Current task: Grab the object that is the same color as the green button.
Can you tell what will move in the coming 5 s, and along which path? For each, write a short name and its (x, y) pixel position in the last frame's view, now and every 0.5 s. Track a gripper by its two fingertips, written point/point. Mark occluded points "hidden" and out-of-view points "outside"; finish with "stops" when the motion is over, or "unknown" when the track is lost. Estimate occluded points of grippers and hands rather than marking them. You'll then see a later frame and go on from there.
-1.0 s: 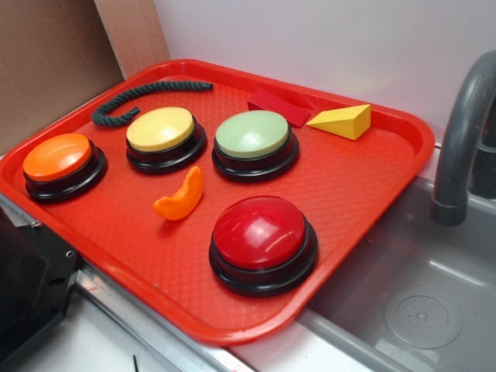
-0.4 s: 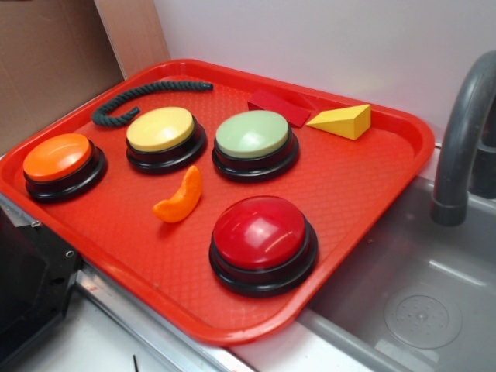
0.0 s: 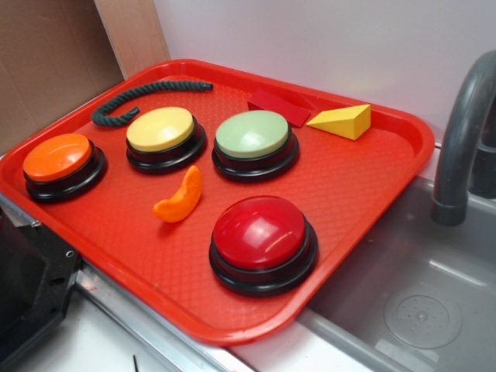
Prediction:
robot's right gripper: outside outside/(35, 39) outside/(39, 38) (129, 97)/(181, 81) (133, 98)/(183, 79) (46, 117)/(95, 89) (96, 104)/(144, 87) (120, 107)/(166, 93) (104, 112)/(150, 93) (92, 120)/(138, 100) (94, 130)/(139, 111)

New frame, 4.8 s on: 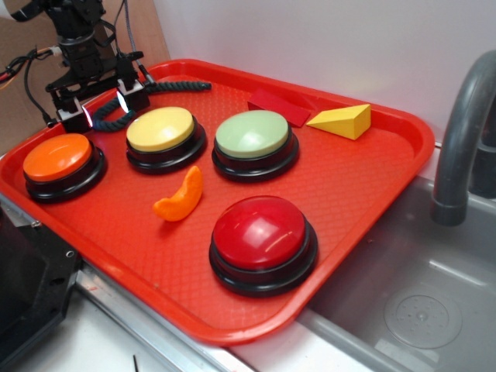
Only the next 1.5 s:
dark green rope: (140, 99) (147, 97) (148, 97) (156, 87)
robot's right gripper: (91, 128)/(138, 108) (102, 130)/(136, 115) (110, 131)/(127, 123) (126, 104)/(140, 99)

